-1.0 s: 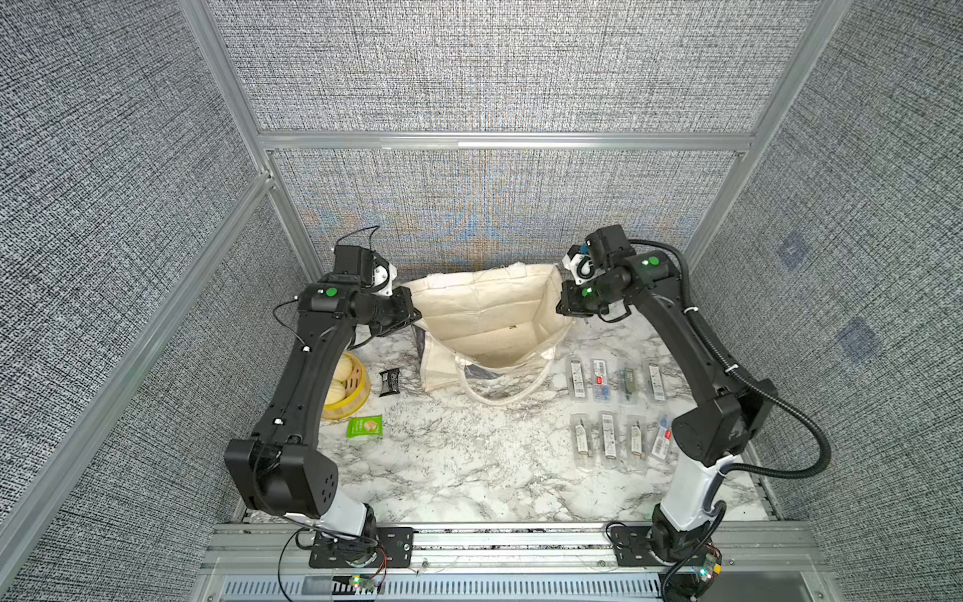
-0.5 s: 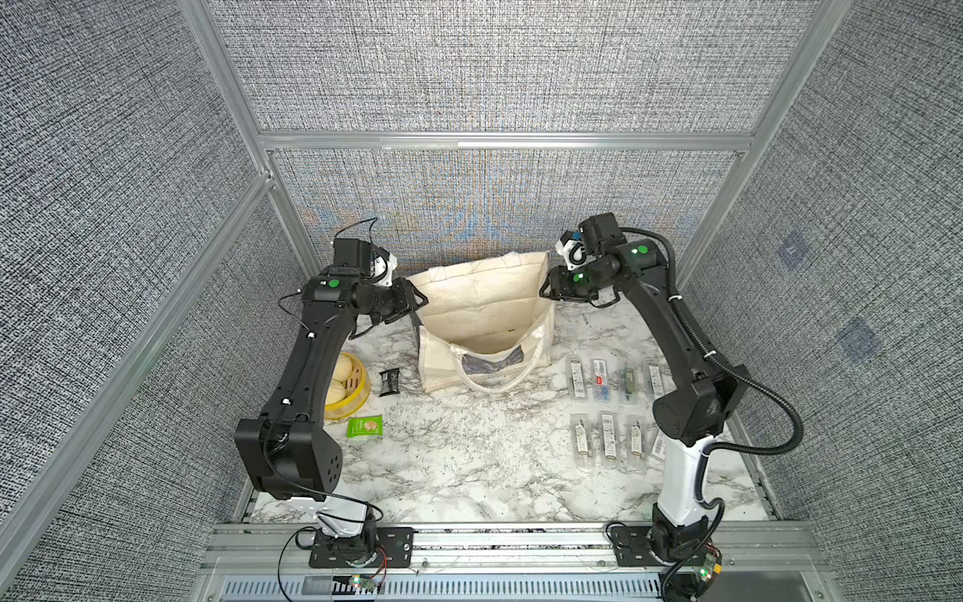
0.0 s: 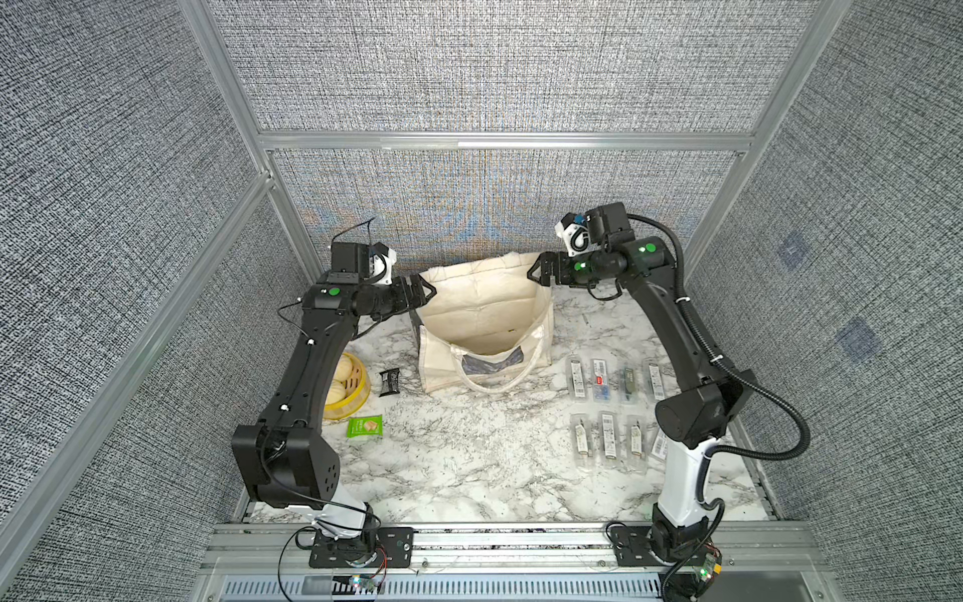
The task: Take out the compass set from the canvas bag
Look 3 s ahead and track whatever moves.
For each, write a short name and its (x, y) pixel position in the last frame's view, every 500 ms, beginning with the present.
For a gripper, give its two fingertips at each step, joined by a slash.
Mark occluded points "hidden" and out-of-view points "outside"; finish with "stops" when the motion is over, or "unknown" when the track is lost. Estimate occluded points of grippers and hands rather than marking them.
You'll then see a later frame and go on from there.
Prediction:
robot's left gripper: (405, 304)/(435, 291) (368, 285)/(408, 280) (340, 374)/(380, 366) (352, 367)/(389, 365) stops
robot's right gripper: (530, 275)/(561, 277) (566, 248)/(604, 246) (610, 363)/(648, 360) (604, 373)/(642, 368) (599, 371)/(634, 367) (600, 365)/(635, 361) (598, 364)/(632, 360)

